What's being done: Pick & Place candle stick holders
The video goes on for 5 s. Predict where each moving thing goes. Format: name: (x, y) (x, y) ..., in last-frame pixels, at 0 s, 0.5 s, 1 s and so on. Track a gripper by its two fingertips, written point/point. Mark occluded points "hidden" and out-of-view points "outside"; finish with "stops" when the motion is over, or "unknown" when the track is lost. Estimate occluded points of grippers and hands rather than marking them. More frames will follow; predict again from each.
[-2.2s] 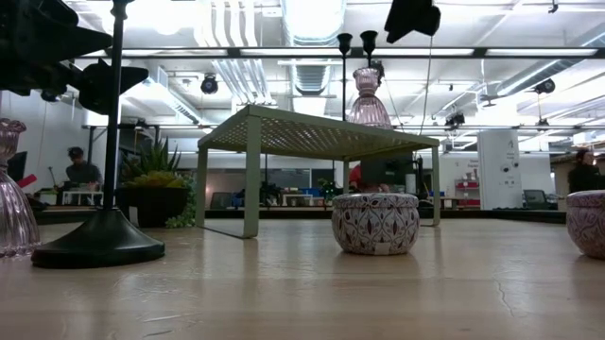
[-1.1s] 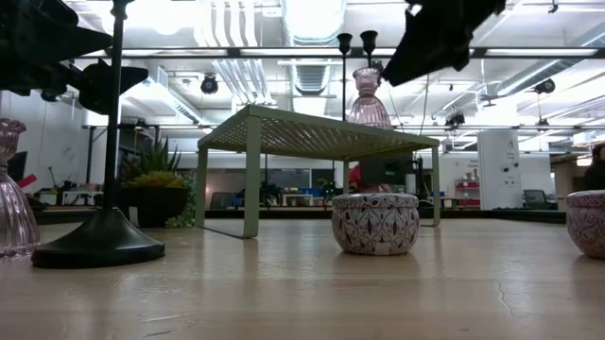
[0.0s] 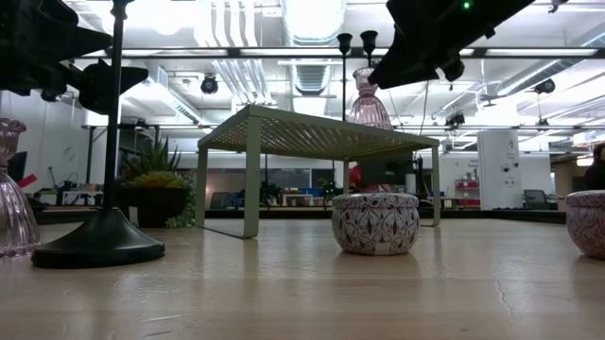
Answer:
pink glass candlestick holder: (369, 101) (357, 103) (351, 106) (344, 110) (337, 112) (327, 115) (325, 115) stops
robot's right gripper: (370, 82)/(379, 86) (359, 95)/(367, 98) (351, 96)/(359, 99) (347, 97)/(353, 99) (341, 101)/(346, 103) (329, 113)/(336, 115) (337, 111)/(341, 112) (329, 100)/(329, 100) (319, 114)/(319, 114) (322, 118)/(322, 118) (320, 107)/(320, 107)

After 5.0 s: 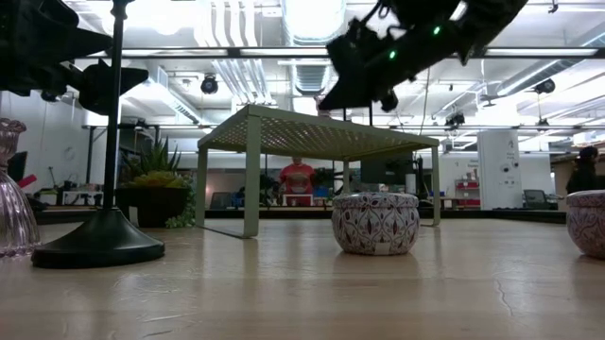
pink glass candlestick holder: hidden hidden hidden hidden hidden hidden hidden hidden hidden (583, 123) (491, 72)
robot's right gripper: (320, 107)/(320, 107) (381, 38)/(381, 38) (527, 52)/(527, 52) outside outside outside outside outside outside (585, 120)/(583, 123) (473, 55)/(480, 63)

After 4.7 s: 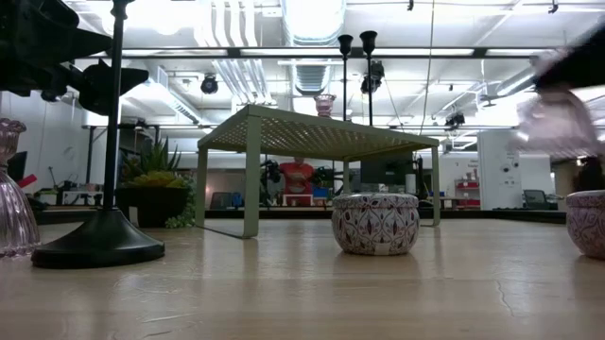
pink glass candlestick holder: (556, 105) (455, 61) (388, 63) (362, 91) (351, 105) (345, 110) stops
robot's right gripper: (537, 84)/(539, 90) (438, 37)/(446, 44) (369, 47)/(378, 52) (344, 83)/(353, 86) (338, 93)/(347, 96) (336, 104)/(346, 107) (332, 105)/(341, 108) (331, 105)/(342, 108) (328, 101)/(343, 106) (330, 105)/(348, 110) (345, 89)/(361, 95)

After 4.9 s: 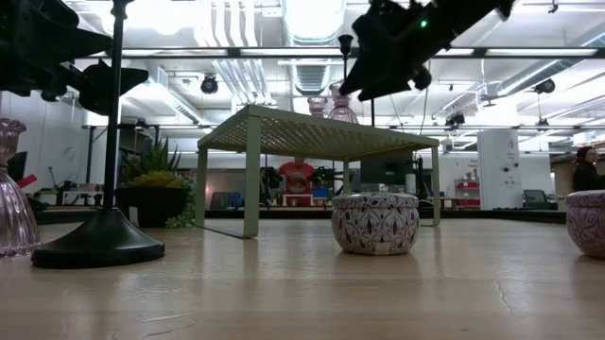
robot's left gripper: (144, 75)/(110, 48) (144, 75)/(110, 48) (144, 75)/(110, 48) (144, 75)/(110, 48) (144, 75)/(110, 48) (144, 75)/(110, 48) (144, 75)/(110, 48) (143, 48)/(109, 10) outside outside (114, 69)/(81, 25)
robot's right gripper: (342, 93)/(358, 99) (365, 59)/(375, 71) (464, 5)/(435, 50) outside/(560, 68) outside outside outside/(563, 68) (577, 42)/(530, 78) (566, 47)/(525, 79) (544, 46)/(512, 75) (542, 43)/(511, 74)

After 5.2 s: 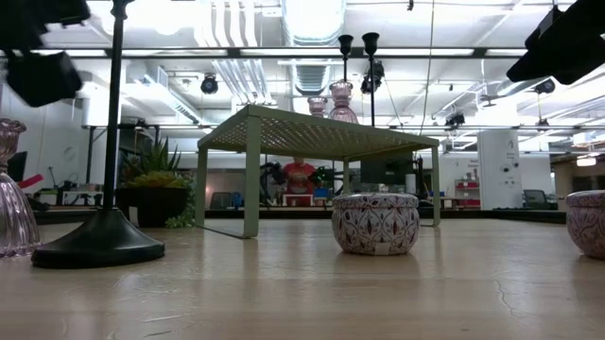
pink glass candlestick holder: (6, 188) (7, 188) (9, 187) (9, 187) (9, 169) (52, 66) (151, 0) (254, 0) (313, 0) (361, 0) (399, 0)
robot's left gripper: (67, 97)/(27, 52) outside outside (22, 157)/outside (22, 140)/outside (78, 7)/outside outside outside outside outside outside
robot's right gripper: (541, 44)/(512, 74) (541, 45)/(512, 75) (541, 44)/(511, 75) (539, 45)/(510, 75) (530, 46)/(504, 74) (514, 53)/(492, 78) (465, 33)/(451, 63) outside/(403, 28) outside/(387, 20) outside/(380, 23) outside/(375, 21)

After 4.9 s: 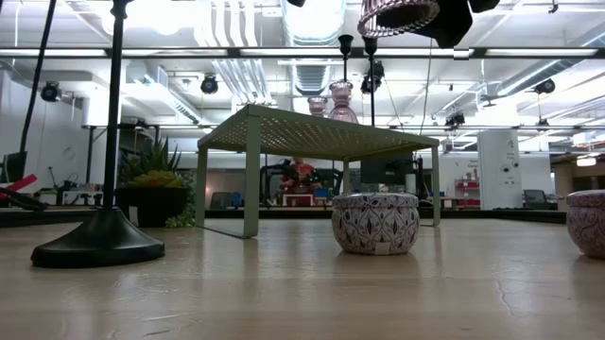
pink glass candlestick holder: (399, 0) (400, 1) (395, 6) (389, 9) (387, 13) (380, 25) (367, 61) (363, 87) (364, 98) (364, 102) (364, 104)
robot's right gripper: outside/(375, 21) outside/(375, 15) outside/(376, 14) outside/(375, 3) outside/(374, 3) outside/(371, 11) (351, 60)/(355, 67) (352, 84)/(358, 88) (351, 90)/(358, 94) (350, 94)/(358, 98) (349, 98)/(358, 102)

